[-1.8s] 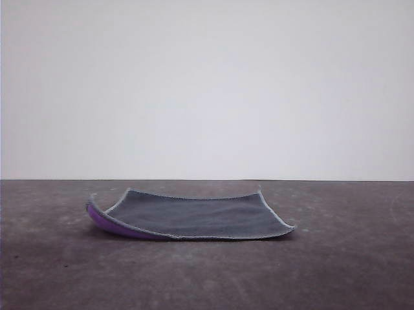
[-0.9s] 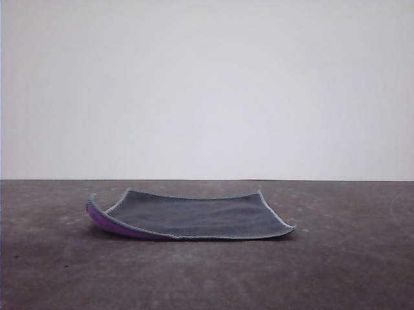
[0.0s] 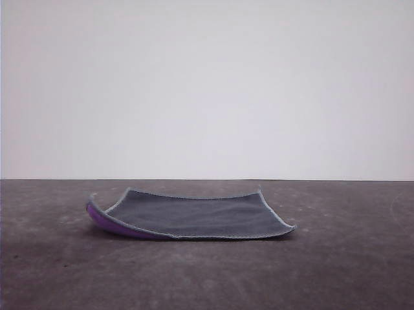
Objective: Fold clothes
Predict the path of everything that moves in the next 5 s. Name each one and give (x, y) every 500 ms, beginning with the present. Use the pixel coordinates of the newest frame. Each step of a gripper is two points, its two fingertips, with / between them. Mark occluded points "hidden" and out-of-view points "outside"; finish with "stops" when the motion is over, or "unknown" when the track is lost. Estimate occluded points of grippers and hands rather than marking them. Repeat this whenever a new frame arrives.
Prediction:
robot's left gripper: outside outside (17, 76)/(17, 76) (34, 98)/(34, 97) (31, 101)/(57, 82) (48, 109)/(71, 87) (89, 162)/(110, 143) (119, 177)/(138, 162) (118, 199)/(138, 184) (133, 196)/(152, 182) (140, 190)/(141, 190)
robot's right gripper: outside outside (398, 70)/(398, 70) (389, 98)/(389, 98) (358, 77)/(380, 93) (343, 85)/(372, 108) (293, 142)/(320, 161) (260, 145)/(283, 162) (250, 178)/(274, 196) (233, 182)/(253, 197) (245, 192)/(245, 192)

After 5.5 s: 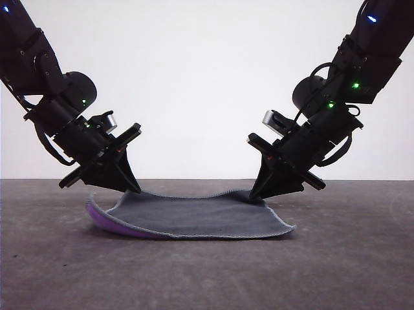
purple and gray cloth: (190, 216) (190, 209) (189, 206) (188, 207) (188, 208) (187, 209) (187, 214) (188, 220) stops
robot's left gripper: (139, 193)/(139, 193) (137, 185)/(137, 185) (129, 175)/(129, 175) (121, 176)/(121, 176) (112, 182)/(113, 182) (108, 185)/(108, 185) (96, 194)/(117, 177) (106, 168)/(111, 164) (88, 103)/(89, 103) (77, 83)/(78, 83) (77, 83)/(77, 83)
robot's right gripper: (251, 198)/(251, 199) (254, 180)/(255, 180) (265, 184)/(265, 184) (262, 187)/(263, 187) (269, 189)/(269, 190) (277, 190)/(277, 191) (260, 177)/(288, 203) (272, 169)/(273, 170) (287, 102)/(287, 102) (328, 74)/(328, 74) (302, 168)/(328, 181)

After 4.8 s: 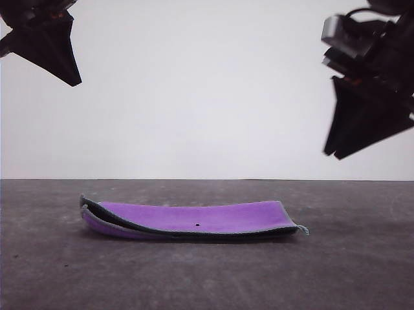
purple and gray cloth: (190, 220) (190, 220) (190, 220) (190, 219) (183, 218) (163, 214) (152, 209) (140, 205) (136, 207) (135, 213) (135, 213)
robot's right gripper: (317, 149)/(338, 158) (271, 182)/(294, 201) (259, 204)/(282, 225) (250, 204)/(265, 221) (250, 208)/(252, 210) (207, 180)/(208, 182) (174, 170)/(175, 171) (130, 167)/(130, 168) (120, 169)/(124, 175) (107, 164)/(122, 183) (145, 170)/(149, 175)

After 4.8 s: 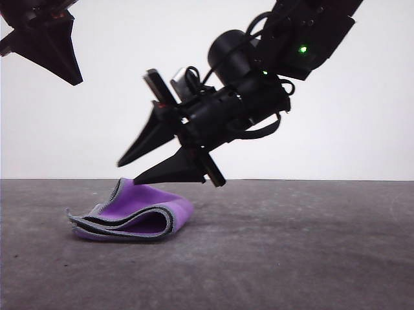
robot's left gripper: (78, 83)/(79, 82) (73, 85)/(75, 84) (52, 59)/(68, 49) (26, 49)/(42, 37) outside/(15, 56) (6, 59)/(7, 59) (8, 59)/(8, 59) (7, 68)/(7, 68) (6, 66)/(6, 66) outside outside
robot's right gripper: (121, 168)/(128, 177) (176, 163)/(188, 178) (272, 120)/(291, 130) (365, 27)/(387, 34) outside outside outside outside outside stops

